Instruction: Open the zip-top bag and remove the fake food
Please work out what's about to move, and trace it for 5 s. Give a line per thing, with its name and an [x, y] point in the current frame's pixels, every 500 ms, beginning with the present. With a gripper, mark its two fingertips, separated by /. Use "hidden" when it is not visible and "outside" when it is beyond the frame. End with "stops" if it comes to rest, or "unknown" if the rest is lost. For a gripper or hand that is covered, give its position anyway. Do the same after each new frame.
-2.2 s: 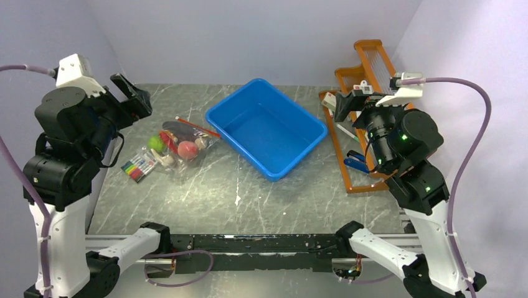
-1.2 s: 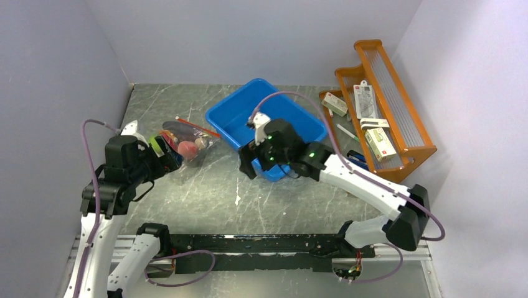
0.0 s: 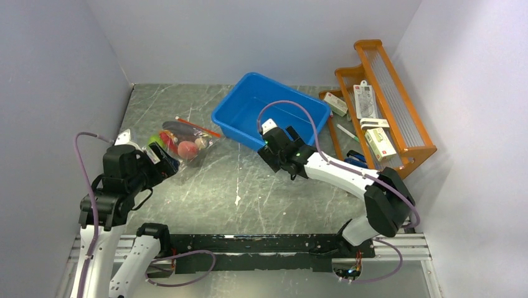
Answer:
clear zip-top bag of fake food: [183, 145] [183, 145] [183, 145] [183, 145] [183, 145] [183, 145] [183, 145] [183, 145] [187, 150] [197, 164] [207, 177]
blue plastic bin: [271, 118] [272, 128] [273, 138] [276, 142] [288, 144] [295, 146] stops
robot's left gripper: [157, 173]/[178, 161] [160, 177]/[181, 165] [189, 168]/[205, 158] [230, 151]/[247, 144] [253, 145]/[270, 140] [222, 133]/[242, 127] [168, 155]/[187, 142] [165, 176]/[181, 162] [176, 177]/[176, 177] [205, 191]/[205, 191] [210, 208]/[213, 207]
robot's right gripper: [277, 159]/[296, 144] [265, 180]/[282, 168] [251, 197]/[262, 185] [260, 176]/[279, 163] [269, 185]/[289, 176] [270, 178]/[292, 168] [265, 174]/[285, 164] [265, 173]/[286, 163] [265, 174]/[286, 164] [259, 172]/[279, 165] [252, 178]/[269, 171]

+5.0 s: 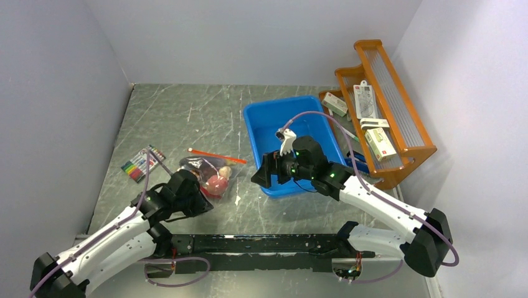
clear zip-top bag of fake food: [208, 178] [208, 178] [208, 179] [208, 179] [208, 182] [205, 185] [203, 185] [202, 187] [200, 192] [200, 191] [215, 175]
robot's left gripper: [210, 208]/[213, 206] [198, 199]/[209, 191] [186, 200]/[201, 191] [183, 201]/[198, 192] [178, 203]/[192, 192] [183, 199]/[198, 189] [180, 178]/[197, 168] [171, 184]/[186, 172] [181, 188]/[193, 176] [174, 180]/[188, 168] [161, 158]/[177, 148]
robot's right gripper: [252, 178]/[269, 171] [241, 189]/[257, 179] [214, 164]/[231, 154] [220, 156]/[236, 151] [214, 161]/[226, 157] [217, 166]/[218, 166] [220, 169]/[223, 168] [213, 167]/[222, 164] [213, 180]/[213, 180] [211, 173]/[212, 173] [210, 156]/[211, 156]

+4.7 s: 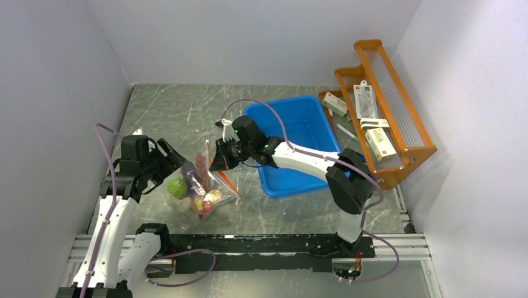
clear zip-top bag of fake food: [200, 189] [229, 163] [230, 180] [232, 189] [234, 190] [236, 188] [235, 184] [233, 188] [233, 190] stops
robot's left gripper: [171, 171]/[185, 159] [154, 150]/[172, 144] [170, 149]/[190, 155] [200, 156]/[211, 169] [213, 153]/[218, 167] [221, 162]/[223, 172] [214, 165]/[214, 165] [212, 173]/[212, 173] [213, 176]/[213, 176] [216, 177]/[216, 177] [217, 178]/[217, 178]
robot's right gripper: [211, 169]/[211, 169] [210, 154]/[210, 153] [227, 172]/[227, 171] [240, 178]/[240, 177] [240, 180]/[240, 179] [239, 175]/[239, 174] [243, 161]/[246, 155] [249, 135]/[267, 133] [230, 137]/[244, 134] [248, 148]/[259, 133] [228, 178]/[232, 159]

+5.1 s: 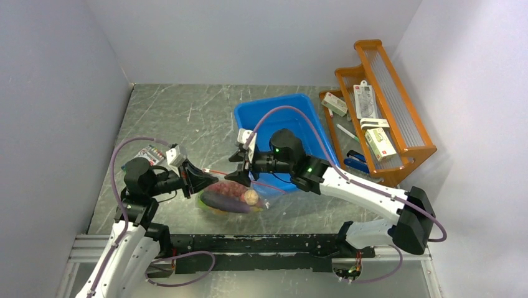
blue plastic bin: [285, 145] [285, 145] [285, 141] [284, 136] [283, 130] [282, 124] stops
robot's right gripper: [225, 177]/[228, 161] [242, 176]/[253, 160] [284, 186]/[299, 192] [283, 169]/[299, 179] [281, 147]/[295, 149] [253, 170]/[260, 155] [223, 183]/[225, 171] [215, 184]/[217, 170] [211, 181]/[213, 172] [210, 178]/[211, 174] [213, 173]/[214, 170]

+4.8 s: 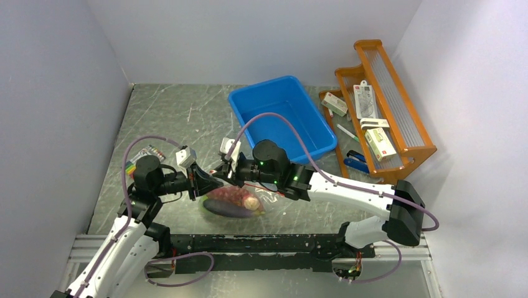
robot's left gripper: [222, 184]/[222, 184] [222, 182]/[224, 188] [220, 182]/[221, 192] [222, 189]/[222, 189] [222, 188]/[222, 188] [222, 187]/[222, 187] [220, 184]/[220, 184] [222, 181]/[224, 193] [222, 185]/[222, 185] [218, 178]/[218, 178] [206, 168]/[206, 168]
robot's right gripper: [213, 174]/[214, 171] [214, 173]/[215, 170] [215, 186]/[215, 183] [216, 186]/[216, 183] [219, 189]/[220, 178] [216, 183]/[216, 181] [230, 183]/[230, 180] [232, 184]/[232, 181] [230, 185]/[231, 182] [241, 183]/[241, 181] [255, 183]/[255, 180]

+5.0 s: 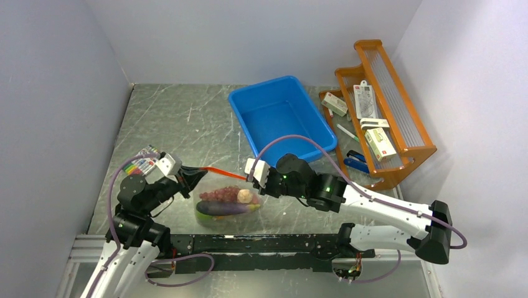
clear zip-top bag of fake food: [228, 196] [220, 192] [219, 192] [223, 195] [224, 196] [224, 197] [224, 197] [224, 197] [224, 196] [223, 193] [232, 179]
robot's left gripper: [206, 168]/[206, 168] [197, 164]/[197, 164] [197, 164]/[197, 164] [216, 174]/[216, 174] [215, 176]/[215, 176] [217, 178]/[217, 178] [217, 178]/[217, 178] [200, 160]/[215, 176] [193, 165]/[207, 164] [197, 180]/[209, 176] [193, 172]/[207, 169]
robot's right gripper: [255, 183]/[256, 180] [263, 180]/[264, 178] [266, 182]/[269, 174] [254, 178]/[265, 161] [245, 187]/[253, 175] [239, 183]/[249, 171] [242, 178]/[248, 172] [240, 183]/[240, 182] [238, 182]/[239, 182] [239, 181]/[239, 181] [242, 156]/[243, 155]

